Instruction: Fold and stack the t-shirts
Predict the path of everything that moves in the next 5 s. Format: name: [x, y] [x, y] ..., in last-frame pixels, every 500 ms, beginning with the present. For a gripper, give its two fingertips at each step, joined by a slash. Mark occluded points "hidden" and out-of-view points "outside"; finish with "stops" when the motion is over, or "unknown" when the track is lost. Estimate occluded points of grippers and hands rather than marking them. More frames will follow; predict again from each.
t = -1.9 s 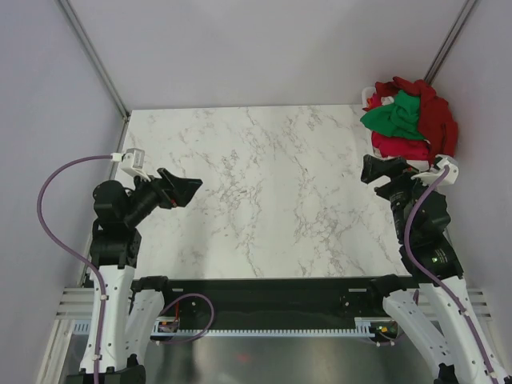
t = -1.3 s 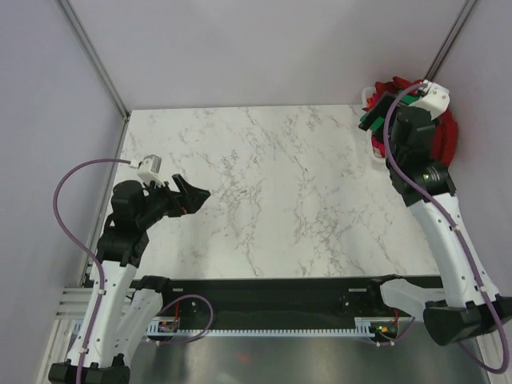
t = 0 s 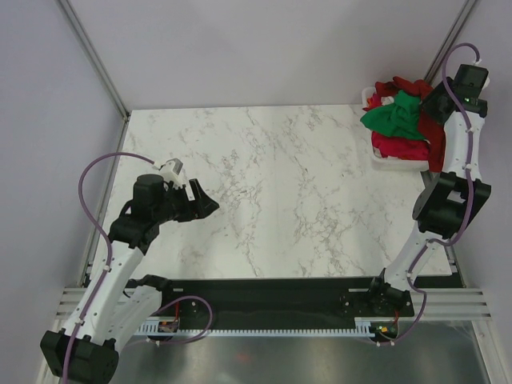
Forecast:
dark red t-shirt: [430, 116] [434, 112] [438, 80] [375, 94] [320, 218] [320, 218] [320, 218] [320, 218] [320, 219] [316, 221] [276, 179]
robot's left gripper: [198, 207]/[217, 204] [199, 208]/[218, 205] [200, 208]/[219, 206] [198, 206]/[217, 204] [198, 209]/[218, 207] [213, 239]/[234, 238] [222, 254]/[240, 253] [235, 253]/[235, 253] [232, 254]/[232, 254] [231, 253]/[231, 253] [205, 188]/[205, 188]
robot's right gripper: [421, 106]/[432, 115] [428, 108]/[428, 108] outside outside [368, 150]/[388, 168] [367, 153]/[389, 169] [325, 159]/[348, 167] [295, 144]/[320, 147] [287, 142]/[310, 142] [299, 149]/[299, 149] [315, 108]/[315, 108]

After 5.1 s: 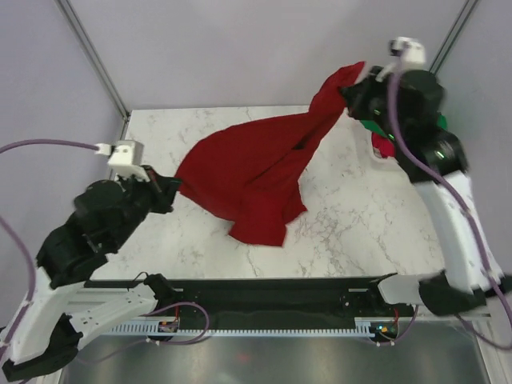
dark red t-shirt: [261, 163] [351, 214] [299, 216] [280, 191] [278, 178] stops
robot's left gripper: [180, 177]/[180, 177] [74, 186]/[74, 186] [98, 170]/[98, 170] [189, 126]/[189, 126] [174, 132]/[200, 131] [194, 233]/[216, 226] [197, 244]/[218, 236] [206, 242]/[213, 240] [220, 224]/[220, 224] [221, 206]/[221, 206] [204, 214]/[220, 211]
robot's right gripper: [346, 89]/[346, 89] [455, 169]/[455, 169] [441, 101]/[441, 101] [308, 108]/[326, 113] [326, 92]/[351, 99] [311, 154]/[335, 160] [312, 158]/[336, 163] [312, 161]/[337, 166] stops

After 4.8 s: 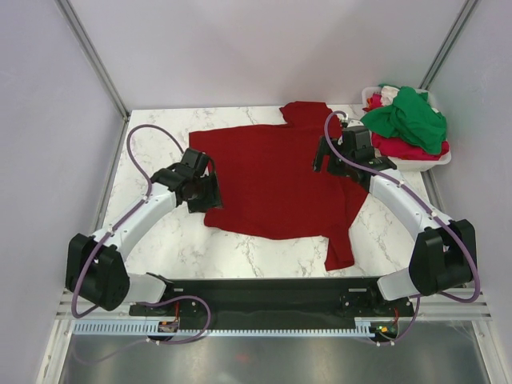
dark red t-shirt: [279, 177] [279, 177] [279, 177] [279, 177] [278, 177] [274, 182] [271, 185] stops
robot's left gripper: [207, 209]/[222, 206] [203, 236]/[220, 232] [204, 227]/[218, 224] [208, 222]/[211, 221] [203, 219]/[203, 219] [187, 225]/[189, 224] [181, 235]/[187, 232] [181, 236]/[195, 230] [191, 229]/[204, 224] [200, 244]/[212, 238] [203, 254]/[215, 247]
robot's right gripper: [313, 164]/[338, 168] [312, 166]/[337, 170] [311, 170]/[335, 174] [310, 172]/[334, 175] [309, 181]/[334, 185] [333, 197]/[358, 207] [332, 228]/[344, 233] [337, 229]/[337, 229] [354, 207]/[377, 223] [331, 239]/[349, 250] [320, 218]/[322, 219]

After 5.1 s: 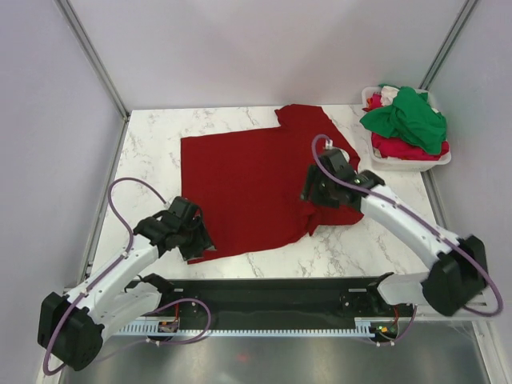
robot's left gripper: [203, 254]/[215, 247] [204, 249]/[217, 242] [205, 250]/[217, 243] [205, 250]/[217, 244] [205, 250]/[217, 244] [207, 258]/[218, 252] [205, 271]/[217, 263] [194, 268]/[205, 258] [186, 265]/[198, 255] [193, 255]/[193, 255] [189, 242]/[189, 242]
robot's right gripper: [300, 197]/[318, 202] [301, 200]/[324, 202] [290, 226]/[303, 224] [294, 225]/[298, 224] [300, 221]/[300, 221] [338, 208]/[338, 208] [363, 230]/[363, 230] [364, 242]/[364, 242] [360, 244]/[360, 244] [356, 244]/[356, 244] [349, 245]/[349, 245]

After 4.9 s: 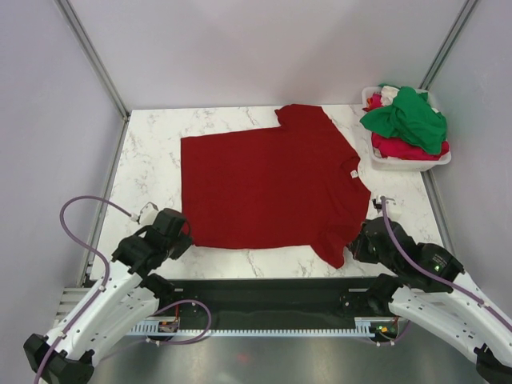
dark red t-shirt: [275, 186] [275, 182] [275, 175] [273, 168] [272, 166] [272, 165] [272, 165] [272, 165] [272, 165] [273, 166] [274, 182]
robot's left gripper: [190, 240]/[190, 240] [190, 231]/[190, 231] [184, 212]/[184, 212] [183, 201]/[183, 201] [187, 196]/[187, 196] [186, 186]/[186, 186] [174, 203]/[193, 191] [180, 223]/[196, 210] [182, 216]/[196, 204] [186, 207]/[186, 207] [172, 209]/[172, 209]
robot's right gripper: [348, 246]/[348, 246] [333, 205]/[333, 205] [328, 157]/[328, 157] [332, 126]/[332, 126] [325, 135]/[325, 135] [335, 123]/[343, 124] [338, 148]/[364, 153] [353, 183]/[372, 190] [353, 185]/[359, 188] [360, 188]/[360, 188] [368, 210]/[368, 210]

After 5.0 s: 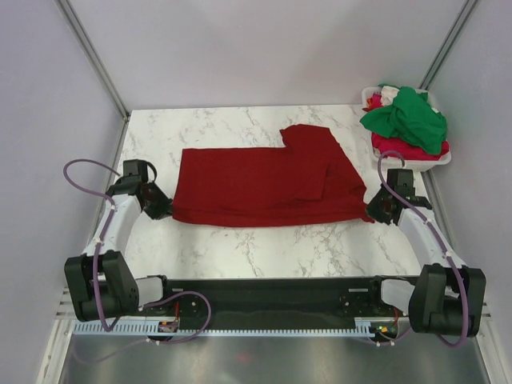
robot's left gripper: [172, 212]/[173, 211] [165, 210]/[178, 198] [185, 212]/[199, 205] [184, 212]/[198, 206] [185, 212]/[198, 206] [188, 212]/[201, 207] [193, 213]/[207, 209] [193, 214]/[208, 211] [193, 214]/[208, 211] [187, 186]/[203, 179] [178, 148]/[190, 141]
robot's right gripper: [367, 213]/[367, 214] [354, 190]/[372, 203] [320, 191]/[329, 195] [316, 196]/[320, 198] [309, 177]/[310, 177] [288, 129]/[310, 134] [307, 118]/[328, 122] [306, 129]/[328, 131] [315, 127]/[318, 127] [314, 128]/[315, 129] [307, 139]/[307, 139]

